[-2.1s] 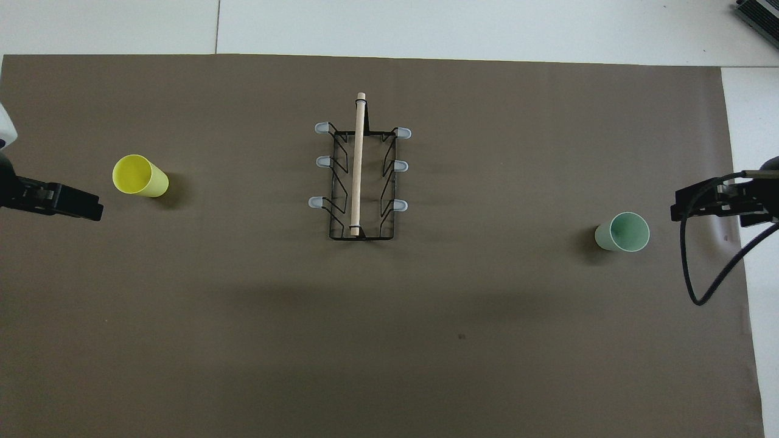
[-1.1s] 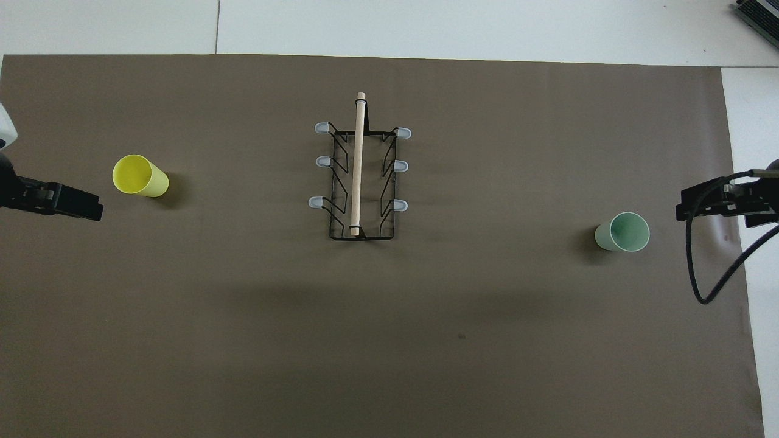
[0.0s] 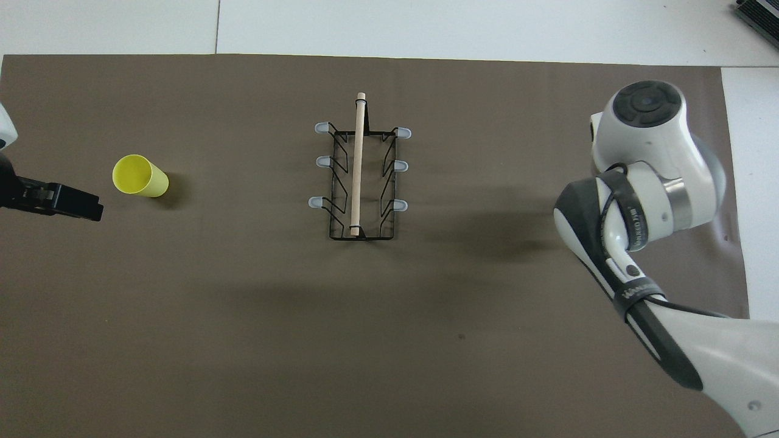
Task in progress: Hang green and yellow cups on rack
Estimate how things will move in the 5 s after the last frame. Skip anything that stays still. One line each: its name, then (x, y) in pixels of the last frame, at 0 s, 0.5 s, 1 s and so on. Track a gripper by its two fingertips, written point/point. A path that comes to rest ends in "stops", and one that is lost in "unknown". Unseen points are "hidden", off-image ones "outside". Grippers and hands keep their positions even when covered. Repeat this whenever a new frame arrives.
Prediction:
green cup: hidden (622, 232) (622, 232) (622, 232) (624, 231) (632, 226) hidden hidden hidden (493, 152) (452, 134)
robot's left gripper: (94, 212)/(28, 204) (94, 212)/(28, 204) (94, 212)/(28, 204) (94, 212)/(28, 204) (94, 212)/(28, 204) (94, 212)/(28, 204) (94, 212)/(28, 204) (94, 212)/(28, 204) (94, 212)/(28, 204) (94, 212)/(28, 204) (61, 191)/outside
robot's right gripper: (624, 184)/(596, 220) (598, 190)/(594, 233) (600, 203)/(601, 246) (607, 206)/(609, 249) (619, 205)/(623, 248) (625, 208)/(629, 239) (619, 200)/(608, 231) (581, 176)/(560, 206) (547, 155)/(519, 180) (517, 141)/(482, 161) (466, 127)/(430, 142)

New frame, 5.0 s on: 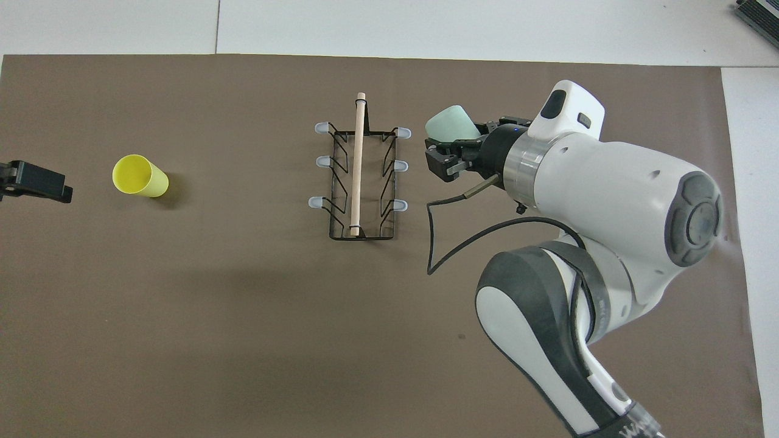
green cup: (454, 135) (430, 128) (420, 135) (444, 141) (432, 153) (417, 177) (411, 186) (405, 195) (401, 200) (393, 206) (395, 208)
yellow cup: (140, 176) (140, 176) (140, 176) (140, 176) (140, 176) (140, 176) (142, 175) (146, 171) (150, 164) (141, 146) (133, 136)
robot's left gripper: (63, 194)/outside (62, 152)/(12, 177) (76, 128)/(47, 170) (92, 131)/(85, 175) (106, 157)/(115, 198) (111, 165)/(126, 203) (136, 171)/(154, 206) (146, 163)/(165, 198) (155, 157)/(169, 183) (138, 128)/(149, 160) (144, 109)/(147, 145)
robot's right gripper: (469, 128)/(433, 144) (432, 118)/(395, 125) (427, 133)/(391, 138) (455, 130)/(425, 147) (431, 142)/(404, 163) (416, 162)/(393, 184) (409, 168)/(387, 191) (397, 180)/(379, 204) (398, 182)/(379, 207) (407, 182)/(381, 215) (447, 164)/(414, 195)

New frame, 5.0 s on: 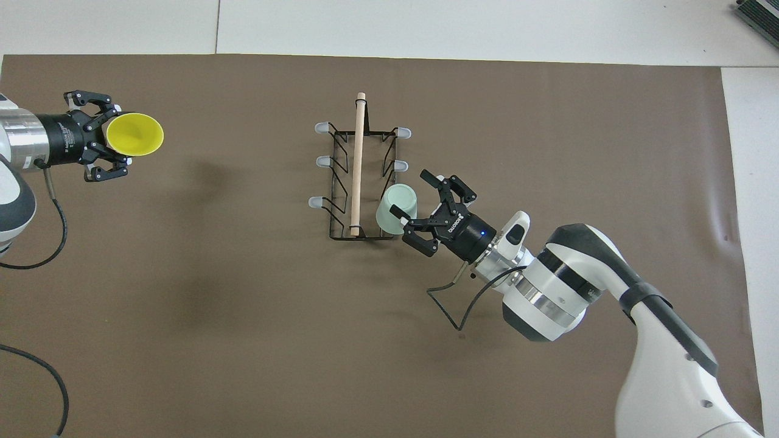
yellow cup: (133, 135) (202, 140) (242, 153) (269, 174) (297, 193) (312, 196) hidden (325, 212) stops
robot's left gripper: (146, 108)/(148, 145) (199, 113)/(187, 147) (255, 132)/(232, 160) (279, 149)/(250, 173) (305, 170)/(277, 191) (321, 168)/(284, 195) (303, 160)/(257, 190) (268, 161)/(211, 179) (207, 165)/(144, 165) (121, 176)/(57, 168) (61, 182)/outside
robot's right gripper: (452, 162)/(418, 194) (518, 133)/(483, 173) (591, 114)/(559, 160) (620, 120)/(590, 168) (636, 145)/(608, 191) (666, 158)/(612, 188) (721, 178)/(652, 193) (740, 203)/(673, 204) (733, 212)/(667, 212) (729, 217)/(664, 216) (728, 218)/(663, 217)

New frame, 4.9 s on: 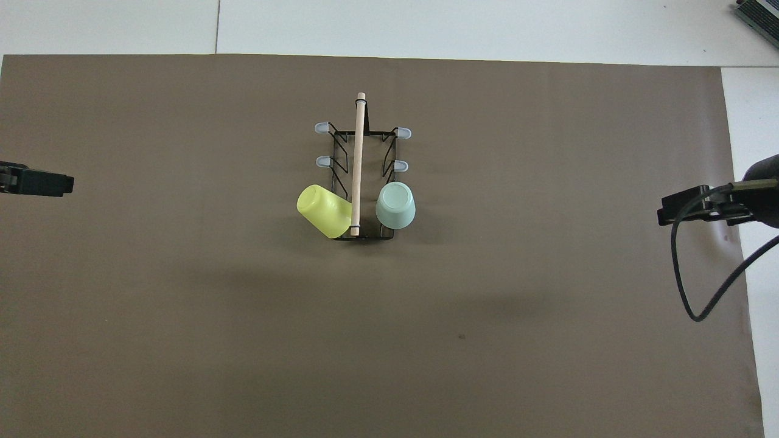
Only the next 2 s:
robot's left gripper: (64, 183)/outside (73, 199)/(7, 185) (86, 210)/(19, 200) (97, 214)/(29, 209) (96, 212)/(27, 208)

